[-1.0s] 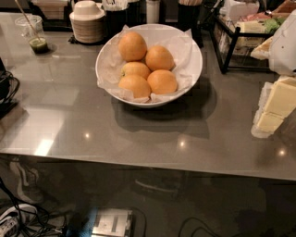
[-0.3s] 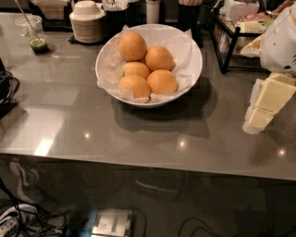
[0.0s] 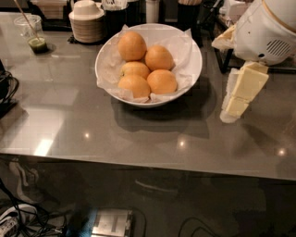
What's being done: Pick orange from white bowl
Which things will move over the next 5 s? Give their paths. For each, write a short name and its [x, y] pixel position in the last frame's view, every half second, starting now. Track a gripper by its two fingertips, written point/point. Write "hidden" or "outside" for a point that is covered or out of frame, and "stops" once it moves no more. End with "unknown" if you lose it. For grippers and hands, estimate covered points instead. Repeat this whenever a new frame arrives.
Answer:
robot gripper: [227, 119]/[214, 44] [186, 99]/[169, 25] [143, 81]/[130, 9] [135, 72]/[130, 10] [127, 63]/[130, 10] [122, 57]/[130, 11] [123, 57]/[132, 14] [122, 63]/[134, 24] [120, 69]/[136, 31] [118, 71]/[138, 34] [117, 68]/[137, 33]

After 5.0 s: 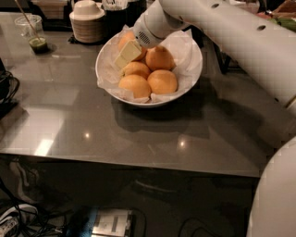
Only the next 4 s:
orange: [132, 46] [132, 46] [132, 46] [131, 45] [134, 32] [140, 19] [151, 12] [161, 14] [169, 32]
robot gripper: [117, 68]/[137, 33] [119, 65]/[137, 34] [120, 62]/[137, 35] [121, 59]/[136, 35] [123, 46]/[139, 22] [130, 33]/[145, 9] [141, 32]/[155, 4] [153, 37]/[165, 4] [166, 54]/[175, 15]

